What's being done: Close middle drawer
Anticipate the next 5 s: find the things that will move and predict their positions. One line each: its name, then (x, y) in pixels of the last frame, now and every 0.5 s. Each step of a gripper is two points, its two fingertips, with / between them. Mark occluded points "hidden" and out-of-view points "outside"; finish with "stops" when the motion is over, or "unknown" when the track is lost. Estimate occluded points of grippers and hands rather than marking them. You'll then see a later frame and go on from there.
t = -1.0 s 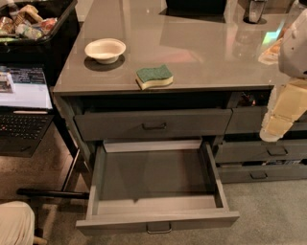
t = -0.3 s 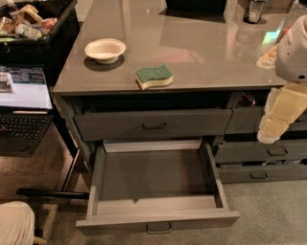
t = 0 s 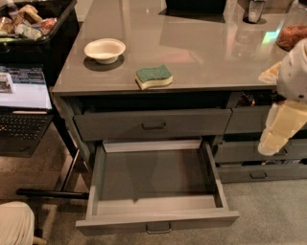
gray wooden drawer with metal handle: (155, 185) (155, 185) (155, 185) (155, 185) (155, 185) (155, 185) (155, 185) (155, 185) (155, 185) (155, 181) (155, 177)
robot gripper: (260, 78)/(263, 152) (259, 112)/(259, 178) (253, 142)/(249, 201) (252, 140)/(248, 199) (248, 147)/(247, 203) (241, 163)/(242, 211) (231, 193)/(233, 220) (225, 217)/(226, 224) (222, 228)/(224, 231) (217, 221)/(218, 227) (211, 213)/(212, 223)

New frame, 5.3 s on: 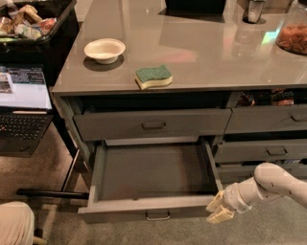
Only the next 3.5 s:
gray wooden drawer with metal handle: (155, 175) (154, 162) (153, 149) (153, 141) (153, 141) (152, 139) (152, 135) (152, 132)
robot gripper: (207, 209)/(208, 220) (203, 196)/(205, 220) (198, 184)/(202, 219) (195, 174)/(200, 217) (192, 171)/(194, 201) (191, 166)/(190, 187) (194, 157)/(192, 189) (196, 151)/(194, 189)

